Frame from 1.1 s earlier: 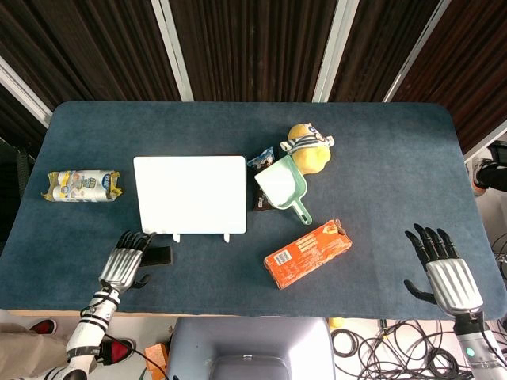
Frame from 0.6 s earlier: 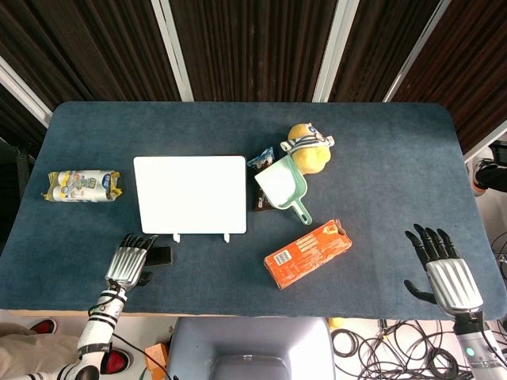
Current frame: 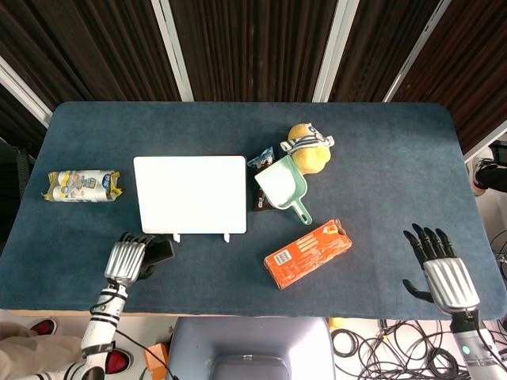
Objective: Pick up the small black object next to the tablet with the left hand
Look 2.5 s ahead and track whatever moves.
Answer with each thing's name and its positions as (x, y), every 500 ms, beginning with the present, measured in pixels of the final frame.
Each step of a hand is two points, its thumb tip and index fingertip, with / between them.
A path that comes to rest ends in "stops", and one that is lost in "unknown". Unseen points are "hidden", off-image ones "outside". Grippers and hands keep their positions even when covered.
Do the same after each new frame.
small black eraser block: (155, 253) (156, 214) (167, 193) stops
left robot hand: (153, 268)/(153, 237) (158, 226)/(153, 201) (168, 204)/(162, 178) (175, 204)/(169, 172) (183, 205)/(169, 166) (185, 207)/(168, 167)

